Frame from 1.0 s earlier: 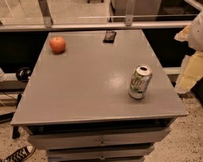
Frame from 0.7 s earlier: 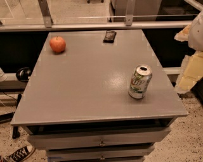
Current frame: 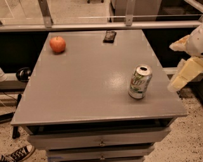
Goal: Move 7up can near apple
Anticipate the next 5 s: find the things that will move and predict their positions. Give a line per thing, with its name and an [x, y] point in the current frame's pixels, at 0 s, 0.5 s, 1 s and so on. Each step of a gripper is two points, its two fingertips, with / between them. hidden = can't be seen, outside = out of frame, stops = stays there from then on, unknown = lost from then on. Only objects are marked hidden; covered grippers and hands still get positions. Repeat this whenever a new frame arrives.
7up can: [140, 82] [140, 82] [140, 82] [140, 82] [140, 82] [140, 82] [139, 82] [136, 81] [133, 76] [129, 61] [125, 58]
robot gripper: [169, 89]/[170, 47] [164, 89]/[163, 52] [159, 88]/[157, 58] [154, 88]/[152, 61] [152, 92]/[150, 62] [142, 97]/[142, 66] [133, 92]/[137, 69] [128, 84]/[134, 69] [125, 78]/[131, 64] [121, 64]/[128, 50] [117, 60]/[123, 47]

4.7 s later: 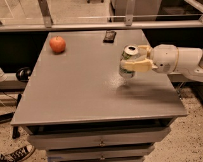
7up can: [129, 61] [123, 56] [108, 46] [88, 37] [73, 37] [66, 39] [68, 42] [69, 41] [71, 40] [76, 40] [78, 40]
robot gripper: [121, 64]/[128, 50] [114, 58]/[121, 45] [100, 48]/[105, 36] [81, 39]/[85, 27] [65, 39]/[69, 27] [58, 40]/[61, 30] [60, 43]/[62, 33] [62, 43]/[64, 32] [64, 42]/[66, 31] [68, 42]/[71, 31] [71, 43]/[74, 31]

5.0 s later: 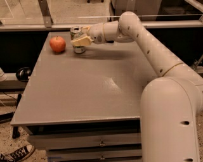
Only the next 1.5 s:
robot gripper: [71, 43]/[74, 31] [78, 47]/[83, 31] [85, 51]/[92, 30] [89, 54]/[99, 30]

